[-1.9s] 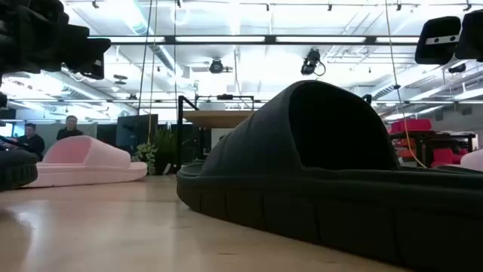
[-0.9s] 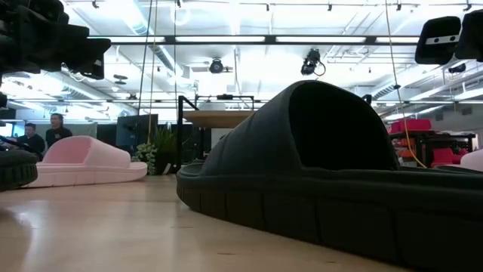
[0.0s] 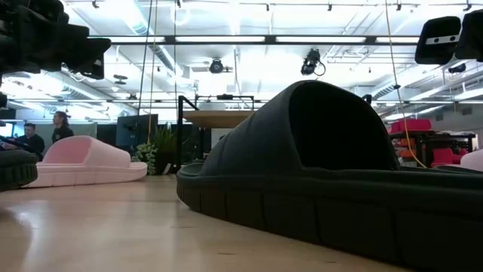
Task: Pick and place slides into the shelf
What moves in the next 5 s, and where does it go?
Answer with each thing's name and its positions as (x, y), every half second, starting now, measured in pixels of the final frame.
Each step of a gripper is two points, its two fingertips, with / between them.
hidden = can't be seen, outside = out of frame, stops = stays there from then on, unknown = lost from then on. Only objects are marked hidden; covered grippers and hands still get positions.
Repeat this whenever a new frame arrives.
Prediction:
pink slide sandal: (85, 165) (85, 165) (85, 165) (85, 165) (85, 165) (86, 165) (87, 165) (90, 164) (91, 164) (94, 152) (97, 137)
robot's left gripper: (109, 44)/(89, 34) (107, 15)/(86, 1) (105, 1)/outside (133, 12)/(126, 5) (120, 97)/(103, 97) (108, 126)/(84, 131) (112, 140)/(92, 148) (118, 140)/(116, 142) (121, 142)/(120, 143) (127, 139)/(116, 147) (130, 152)/(124, 158)

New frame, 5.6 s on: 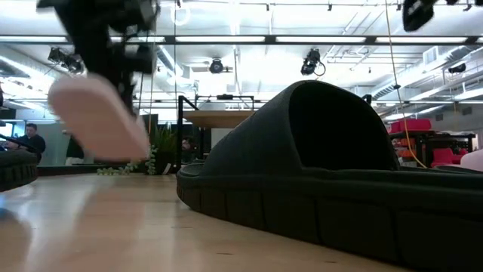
pink slide sandal: (100, 119) (152, 49) (201, 66) (214, 99) (211, 100) stops
robot's left gripper: (135, 121)/(134, 121) (182, 38)/(182, 38) (221, 61)/(221, 61) (222, 96)/(222, 96) (217, 101)/(218, 104) (218, 100)/(219, 106) (216, 82)/(215, 97) (225, 49)/(221, 68) (185, 77)/(187, 85) (181, 88)/(180, 95) (180, 95)/(180, 99)
robot's right gripper: outside outside outside outside outside outside outside outside outside (360, 88)/(359, 88) (446, 123)/(438, 124)

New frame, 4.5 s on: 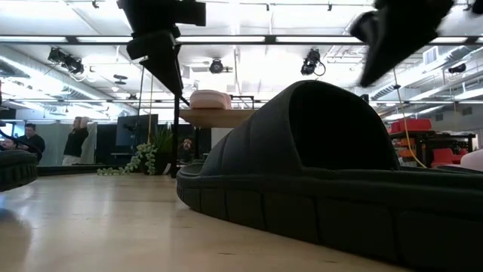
pink slide sandal: (477, 163) (477, 163) (477, 163) (475, 163) (480, 139) (351, 8) (309, 47) (267, 86) (254, 93) stops
robot's left gripper: (181, 88)/(180, 95) (180, 95)/(180, 99) (177, 96)/(179, 99) (177, 96)/(179, 99) (172, 95)/(172, 97) (142, 52)/(143, 55) (125, 26)/(127, 26) stops
robot's right gripper: (360, 88)/(359, 88) (446, 123)/(438, 124) outside outside outside outside (267, 28)/(267, 27) (260, 76)/(261, 76) (251, 88)/(252, 87) (244, 90)/(252, 89) (247, 91)/(256, 89)

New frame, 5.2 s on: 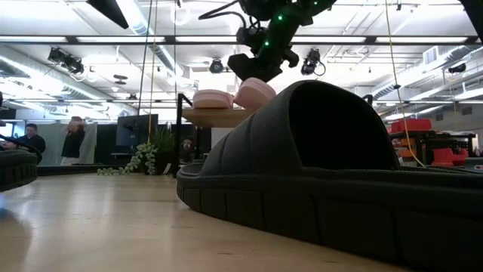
pink slide sandal: (255, 94) (258, 92) (263, 83) (265, 91) (262, 91) (261, 95) (258, 95) (251, 100) stops
robot's left gripper: (127, 28)/(128, 28) (127, 28)/(128, 28) (127, 28)/(128, 28) (128, 27)/(129, 28) (128, 27)/(128, 28) (128, 27)/(128, 28) (128, 27)/(128, 28) (128, 27)/(128, 28) (126, 30)/(127, 29) (127, 31)/(126, 30) (144, 46)/(142, 45)
robot's right gripper: (250, 91)/(258, 88) (257, 88)/(257, 87) (263, 77)/(264, 77) (266, 81)/(266, 81) (263, 79)/(264, 79) (264, 85)/(264, 85) (256, 93)/(261, 92) (250, 88)/(257, 87) (248, 29)/(254, 32) outside/(265, 6) (274, 14)/(280, 18)

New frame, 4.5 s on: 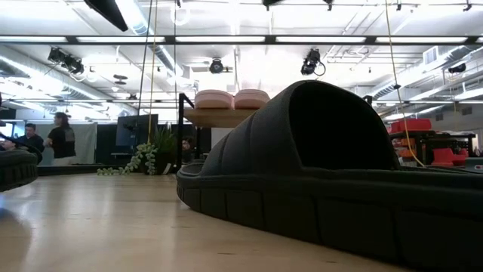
black slide sandal: hidden hidden hidden hidden hidden hidden hidden hidden (287, 31) (292, 23) (291, 49)
robot's left gripper: (127, 31)/(126, 30) (144, 46)/(142, 45) (172, 84)/(169, 85) (235, 135)/(222, 145) (273, 124)/(263, 136) (276, 133)/(268, 143) (290, 144)/(287, 151) (279, 110)/(279, 111) (288, 30)/(288, 31) (295, 13)/(295, 13) (290, 42)/(290, 42)
robot's right gripper: outside/(265, 6) (274, 14)/(280, 18) (280, 6)/(287, 13) outside/(294, 6) (289, 0)/(295, 7) (289, 0)/(295, 7) (292, 3)/(297, 10) outside outside outside outside

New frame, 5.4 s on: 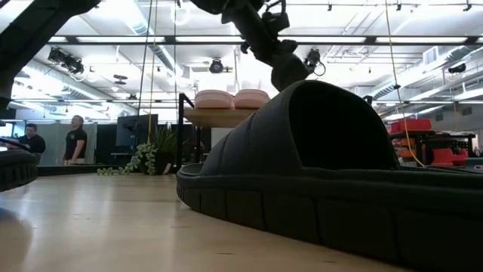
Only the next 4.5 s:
black slide sandal: (290, 77) (287, 91) (285, 96) (286, 97) hidden hidden hidden hidden hidden hidden
robot's left gripper: (284, 68)/(284, 68) (280, 76)/(280, 76) (274, 86)/(275, 86) (279, 88)/(281, 89) (277, 89)/(285, 93) (281, 82)/(288, 86) (227, 52)/(225, 53) (217, 39)/(215, 36) (243, 87)/(238, 85) (214, 29)/(209, 23)
robot's right gripper: outside outside outside outside outside outside outside (421, 21)/(410, 41) outside outside

